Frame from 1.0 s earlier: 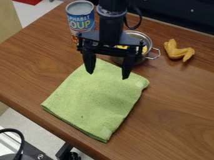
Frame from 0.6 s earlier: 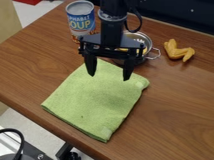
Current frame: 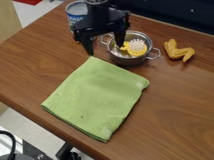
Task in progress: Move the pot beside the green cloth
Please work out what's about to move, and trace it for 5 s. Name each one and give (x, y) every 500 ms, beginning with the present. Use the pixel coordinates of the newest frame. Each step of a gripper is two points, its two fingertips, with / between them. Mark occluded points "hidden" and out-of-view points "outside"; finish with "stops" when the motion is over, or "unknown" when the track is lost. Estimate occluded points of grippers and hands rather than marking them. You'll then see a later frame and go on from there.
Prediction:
small steel pot: (130, 48) (130, 48) (130, 48) (130, 48) (129, 48) (130, 47) (131, 47) (142, 41) (153, 45) (164, 73) (174, 101)
yellow scrub brush: (134, 47) (134, 47) (134, 47) (134, 47) (133, 47) (134, 46) (135, 45) (146, 38) (156, 44) (166, 74) (176, 104)
black robot gripper: (91, 55)/(120, 47) (91, 52)/(116, 42) (92, 57)/(115, 47) (92, 61)/(115, 51) (101, 59)/(115, 54) (106, 57)/(116, 53) (111, 55)/(116, 53) (121, 48)/(126, 45) (127, 51)/(133, 48) (135, 73)/(141, 72) (142, 95)/(149, 96)

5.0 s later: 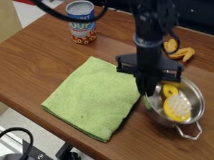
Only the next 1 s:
small steel pot: (174, 101) (177, 107) (180, 113)
yellow scrub brush: (176, 104) (178, 110) (180, 116)
black robot gripper: (142, 95)/(149, 96) (144, 101)/(153, 103) (145, 107)/(157, 109)

